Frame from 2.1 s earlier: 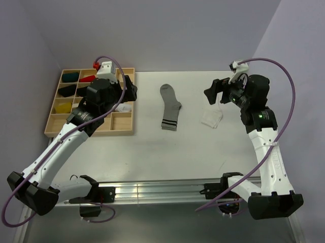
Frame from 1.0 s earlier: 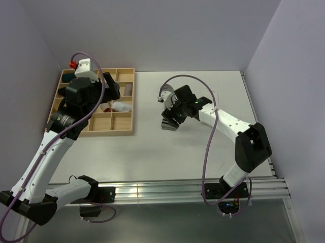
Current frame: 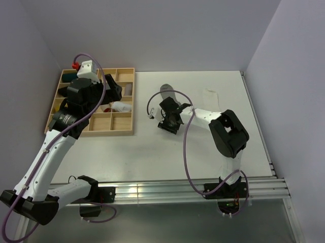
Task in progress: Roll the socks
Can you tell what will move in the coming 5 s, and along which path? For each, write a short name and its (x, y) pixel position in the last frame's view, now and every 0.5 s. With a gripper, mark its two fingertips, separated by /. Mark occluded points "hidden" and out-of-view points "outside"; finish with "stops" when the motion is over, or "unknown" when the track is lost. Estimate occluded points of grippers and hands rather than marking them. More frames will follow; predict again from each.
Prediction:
gray socks with black stripes: (170, 107) (171, 115) (171, 123) (172, 127) (173, 126) (173, 125) (174, 124) (174, 124) (175, 124) (177, 126) (177, 132)
robot's left gripper: (102, 90)/(120, 87) (112, 95)/(126, 91) (144, 114)/(147, 115) (164, 129)/(169, 131) (173, 133)/(178, 138) (172, 136)/(177, 141) (171, 136)/(177, 142) (172, 136)/(177, 140) (175, 137)/(175, 137) (176, 138)/(176, 138) (175, 146)/(175, 146)
robot's right gripper: (172, 132)/(174, 126) (170, 131)/(171, 130) (173, 144)/(174, 143) (178, 144)/(179, 144) (179, 144)/(179, 144) (179, 140)/(179, 140) (179, 139)/(180, 140) (180, 139)/(181, 139) (181, 138)/(182, 138) (186, 127)/(189, 127) (191, 130)/(194, 127)

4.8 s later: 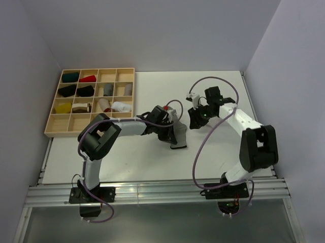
robot's left gripper: (176, 143)/(176, 143) (172, 150)/(172, 150) (172, 150)/(172, 150) (172, 150)/(172, 150) (172, 150)/(173, 149) (171, 145)/(173, 144) (163, 136)/(166, 136) (171, 137)/(176, 141) (174, 144)/(178, 147) (177, 146)/(177, 146) (172, 144)/(172, 144)
robot's right gripper: (190, 127)/(193, 125) (183, 145)/(185, 137) (177, 156)/(177, 146) (176, 156)/(176, 151) (179, 151)/(179, 149) (180, 150)/(180, 149) (182, 150)/(183, 149) (182, 149)/(183, 149) (182, 149)/(183, 149) (182, 149)/(184, 148) (186, 137)/(189, 134)

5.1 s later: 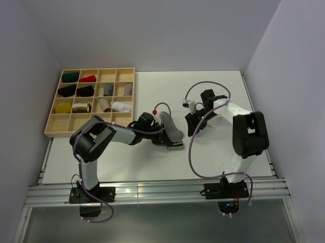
gray socks with black stripes: (172, 131) (170, 136) (170, 137) (170, 137) (169, 136) (172, 141) (171, 138) (171, 137) (171, 137) (172, 137) (170, 140)
robot's left gripper: (172, 144)/(172, 144) (169, 151)/(169, 151) (168, 152)/(168, 152) (168, 152)/(168, 152) (166, 150)/(169, 149) (159, 138)/(161, 136) (161, 133)/(164, 134) (169, 143)/(175, 147) (170, 145)/(175, 149) (174, 149)/(174, 149) (170, 151)/(170, 151)
robot's right gripper: (188, 136)/(192, 132) (181, 146)/(183, 137) (175, 158)/(174, 148) (173, 158)/(173, 152) (174, 155)/(174, 152) (178, 157)/(178, 155) (178, 152)/(178, 151) (177, 151)/(177, 150) (177, 151)/(178, 150) (178, 152)/(179, 150) (181, 141)/(183, 138)

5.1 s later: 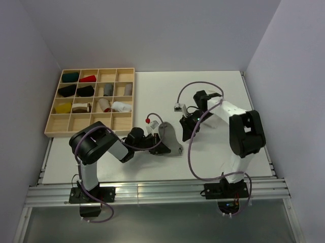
gray socks with black stripes: (170, 141) (170, 143) (169, 144) (168, 145) (167, 145) stops
robot's left gripper: (170, 151)/(170, 151) (170, 154)/(170, 154) (168, 157)/(168, 157) (168, 158)/(168, 158) (164, 153)/(168, 151) (151, 128)/(154, 126) (134, 120)/(136, 119) (153, 136)/(158, 139) (163, 148)/(169, 153) (164, 152)/(169, 156) (169, 154)/(169, 154)
robot's right gripper: (183, 141)/(184, 137) (181, 146)/(182, 136) (174, 160)/(173, 150) (172, 163)/(171, 156) (171, 160)/(170, 157) (171, 162)/(170, 159) (170, 158)/(170, 157) (170, 157)/(170, 156) (170, 158)/(170, 157) (171, 156)/(172, 156) (172, 156)/(173, 155)

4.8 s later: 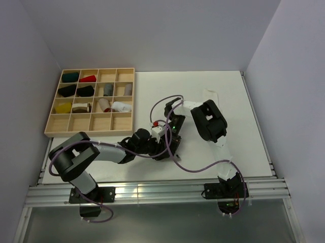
robot's left gripper: (166, 153)/(169, 155) (169, 153)/(169, 153) (166, 152)/(166, 152) (166, 154)/(166, 154) (166, 156)/(166, 156) (165, 156)/(166, 155) (162, 146)/(165, 144) (145, 125)/(148, 122) (131, 118)/(135, 118) (155, 142)/(161, 146) (162, 148)/(168, 153)
robot's right gripper: (172, 156)/(172, 155) (172, 152)/(174, 150) (181, 135)/(183, 130) (176, 159)/(176, 148) (170, 164)/(169, 153) (169, 160)/(168, 156) (169, 159)/(168, 156) (170, 161)/(169, 158) (170, 157)/(170, 156) stops

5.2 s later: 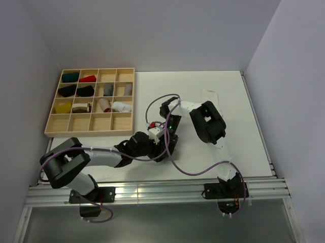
robot's left gripper: (163, 150)/(168, 155) (166, 153)/(168, 154) (165, 152)/(166, 154) (161, 152)/(163, 152) (163, 152)/(164, 151) (163, 153)/(165, 152) (163, 154)/(164, 153) (159, 147)/(162, 146) (141, 128)/(144, 126) (125, 113)/(129, 113) (156, 141)/(161, 145)
robot's right gripper: (169, 155)/(170, 155) (170, 155)/(170, 154) (170, 149)/(172, 145) (178, 136)/(181, 130) (174, 157)/(174, 146) (170, 160)/(168, 150) (168, 158)/(167, 153) (169, 159)/(168, 156) (170, 161)/(169, 158) (169, 157)/(169, 155) (170, 157)/(170, 155)

